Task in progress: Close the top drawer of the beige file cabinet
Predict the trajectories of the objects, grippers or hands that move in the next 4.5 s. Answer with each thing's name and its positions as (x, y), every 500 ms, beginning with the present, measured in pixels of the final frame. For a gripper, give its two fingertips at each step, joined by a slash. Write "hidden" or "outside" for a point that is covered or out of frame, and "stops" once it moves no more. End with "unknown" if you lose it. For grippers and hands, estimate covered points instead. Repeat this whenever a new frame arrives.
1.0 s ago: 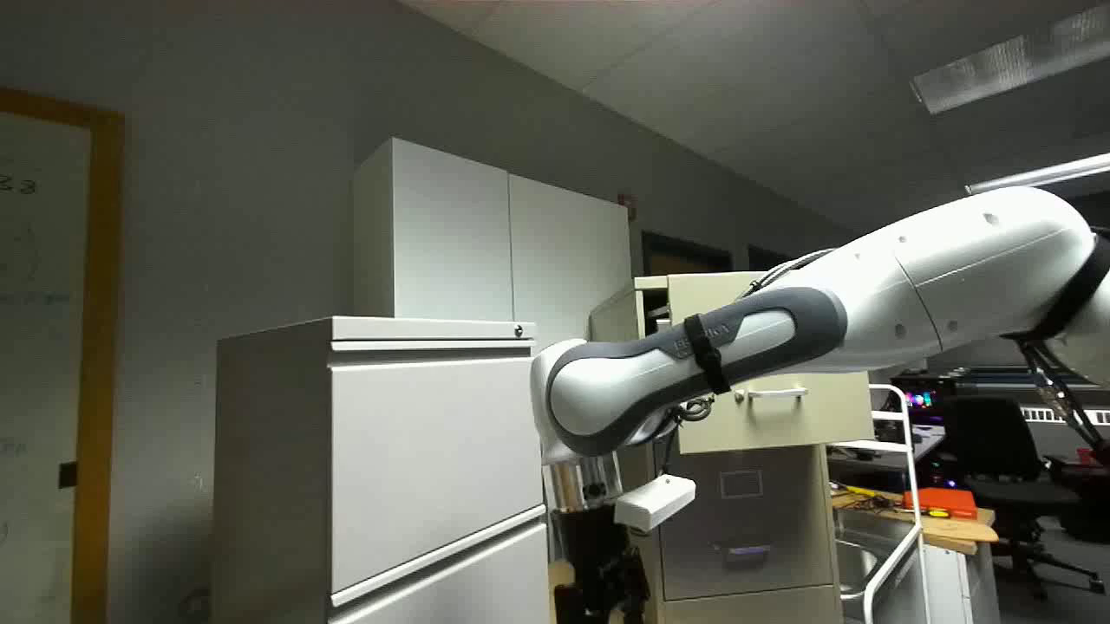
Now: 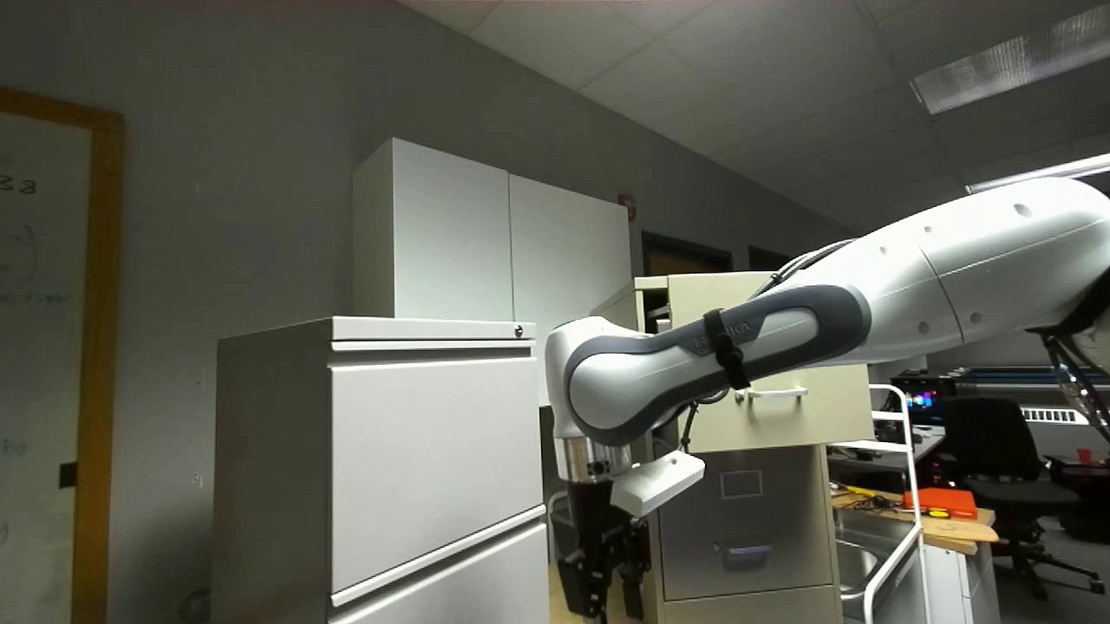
beige file cabinet drawer: (763, 361) (763, 361) (763, 361) (763, 361) (763, 361) (757, 360) (744, 357) (735, 354) stops
gripper: (636, 615)/outside (664, 553)/(658, 557) (711, 499)/(710, 499) (718, 437)/(717, 437) (707, 405)/(706, 405) (702, 404)/(701, 404) (689, 402)/(689, 402) (680, 400)/(680, 400) stops

